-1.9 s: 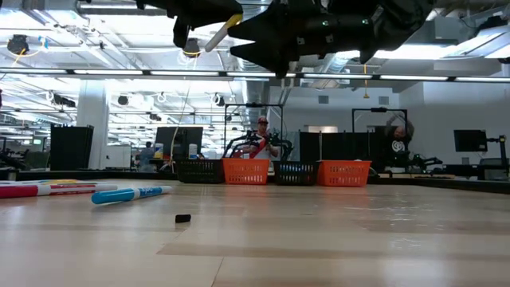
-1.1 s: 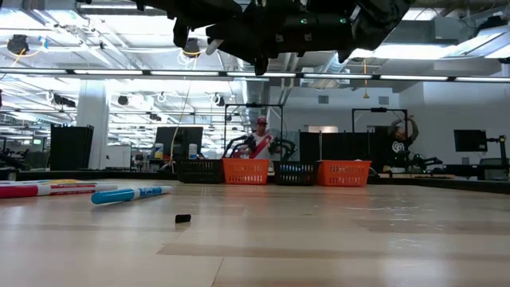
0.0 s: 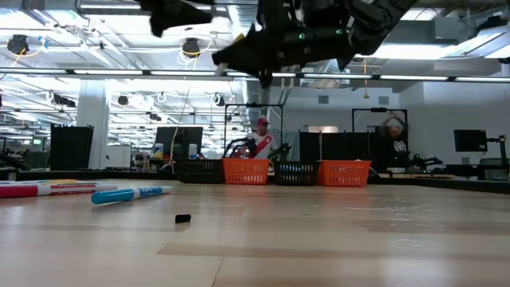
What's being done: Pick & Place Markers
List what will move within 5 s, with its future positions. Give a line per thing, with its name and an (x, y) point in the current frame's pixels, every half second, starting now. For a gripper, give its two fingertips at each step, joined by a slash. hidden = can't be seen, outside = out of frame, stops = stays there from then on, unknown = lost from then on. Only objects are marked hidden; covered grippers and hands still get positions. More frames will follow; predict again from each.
white marker with yellow cap: (230, 55) (255, 97) (265, 125) (258, 139) hidden hidden hidden hidden hidden hidden hidden
white marker with orange cap: (49, 183) (49, 183) (49, 183) (49, 183) (49, 183) (49, 183) (49, 183) (49, 183) (49, 183) (62, 175) (87, 160)
robot's left gripper: (212, 18)/(215, 2) (170, 90)/(172, 78) (160, 119)/(165, 110) (154, 125)/(158, 116) (141, 140)/(146, 132) (108, 168)/(115, 165) (76, 178)/(83, 177) (60, 188)/(66, 187) (56, 192)/(58, 192) (90, 174)/(91, 173) (105, 163)/(107, 162)
robot's right gripper: (214, 61)/(214, 62) (243, 103)/(244, 104) (258, 130)/(259, 131) (249, 139)/(252, 140) (245, 139)/(251, 142) (239, 108)/(245, 113) (247, 64)/(248, 72) (272, 62)/(270, 70) (255, 101)/(255, 110) (221, 137)/(223, 141) (216, 127)/(219, 132)

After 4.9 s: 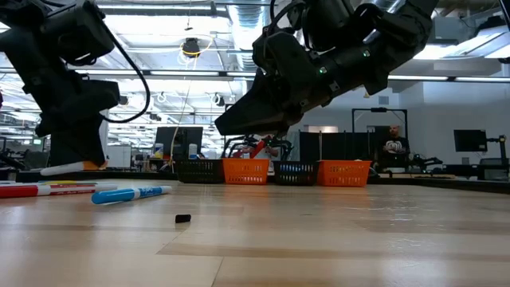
white marker with orange cap: (74, 167) (137, 130) (171, 73) (178, 66) (185, 59) (190, 58) (192, 61) (219, 87) (246, 113) (256, 131) (256, 138)
robot's left gripper: (101, 165)/(103, 165) (157, 123)/(159, 122) (188, 59)/(188, 56) (202, 39)/(202, 35) (202, 37)/(202, 33) (203, 38)/(202, 33) (203, 44)/(201, 29) (171, 74)/(174, 61) (159, 108)/(161, 98) (161, 128)/(163, 120) (160, 128)/(162, 120)
robot's right gripper: (216, 127)/(219, 132) (216, 127)/(219, 132) (201, 87)/(205, 100) (184, 66)/(191, 82) (178, 51)/(186, 68) (183, 61)/(184, 64) (184, 66)/(185, 68) (201, 100)/(202, 101) (239, 123)/(240, 124) (254, 141)/(256, 141) (254, 143)/(259, 145)

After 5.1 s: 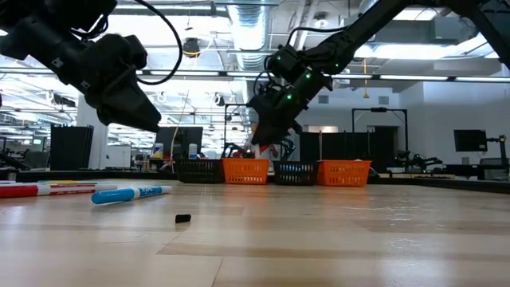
white marker with teal cap: (70, 184) (70, 184) (70, 184) (70, 184) (70, 184) (70, 184) (75, 183) (89, 179) (111, 167) (162, 117) (197, 42)
robot's left gripper: (159, 130)/(160, 121) (140, 148)/(143, 140) (148, 137)/(148, 131) (148, 157)/(155, 156) (105, 176)/(114, 177) (100, 178)/(109, 180) (98, 192)/(103, 195) (107, 188)/(108, 189) (141, 167)/(142, 168) (194, 106)/(195, 106) (220, 14)/(221, 12)
robot's right gripper: (253, 143)/(259, 145) (246, 130)/(255, 132) (255, 104)/(264, 106) (271, 64)/(275, 72) (269, 20)/(269, 33) (269, 17)/(269, 31) (269, 17)/(269, 31) (269, 17)/(269, 31) (269, 17)/(269, 31) (257, 67)/(257, 76) (221, 50)/(219, 65)

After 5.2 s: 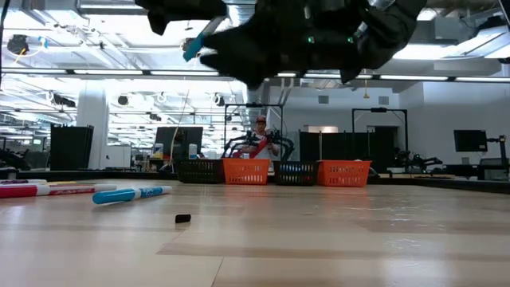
white marker with teal cap: (204, 37) (206, 39) (202, 31) (201, 46) (230, 96) (249, 123) (254, 139) hidden hidden hidden hidden
robot's left gripper: (225, 14)/(226, 12) (228, 16)/(229, 13) (230, 9)/(230, 4) (216, 10)/outside (167, 47)/(162, 30) (161, 95)/(160, 88) (142, 124)/(144, 118) (135, 150)/(139, 146) (129, 153)/(134, 149) (126, 155)/(129, 151) (119, 156)/(123, 151)
robot's right gripper: (202, 42)/(200, 59) (198, 24)/(197, 38) (193, 19)/(193, 22) (193, 37)/(193, 40) (222, 105)/(223, 105) (252, 116)/(253, 117) (246, 145)/(248, 146) (246, 145)/(249, 146) (238, 129)/(245, 136) (247, 67)/(252, 75) (278, 50)/(279, 60)

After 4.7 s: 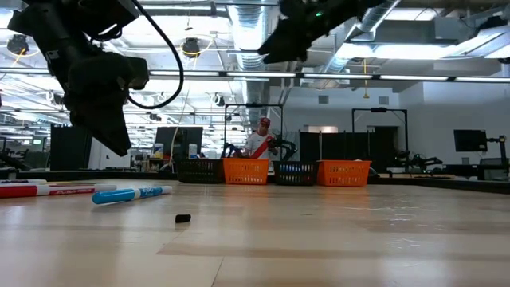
robot's left gripper: (125, 154)/(128, 151) (107, 158)/(111, 151) (63, 157)/(69, 145) (98, 23)/outside outside outside (2, 93)/(6, 85) (41, 157)/(45, 157) (25, 176)/(27, 177) stops
robot's right gripper: (258, 54)/(263, 62) (281, 45)/(280, 57) (264, 71)/(261, 79) (267, 63)/(262, 72) (269, 64)/(265, 75) (269, 49)/(263, 65) (272, 55)/(266, 70) stops

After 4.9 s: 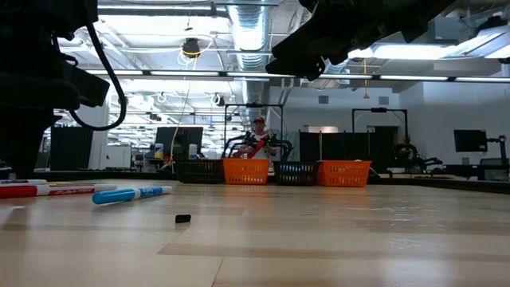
white marker with yellow cap: (35, 186) (35, 186) (35, 186) (33, 186) (30, 187) (27, 187) (38, 178) (67, 148) (114, 108) (161, 67) (199, 35)
robot's left gripper: (25, 177)/(25, 178) (36, 177)/(36, 177) (41, 177)/(42, 177) (16, 189)/(19, 193) (17, 193)/(20, 196) (20, 194)/(22, 196) (37, 182)/(38, 183) (70, 152)/(72, 151) (154, 73)/(155, 69) (194, 34)/(194, 30) (205, 33)/(205, 28)
robot's right gripper: (272, 56)/(266, 71) (272, 56)/(266, 71) (272, 56)/(266, 71) (272, 56)/(266, 71) (272, 56)/(266, 71) (272, 56)/(266, 71) (267, 70)/(262, 84) (224, 95)/(223, 105) (207, 41)/(209, 61) (207, 15)/(207, 38) (205, 10)/(206, 33)

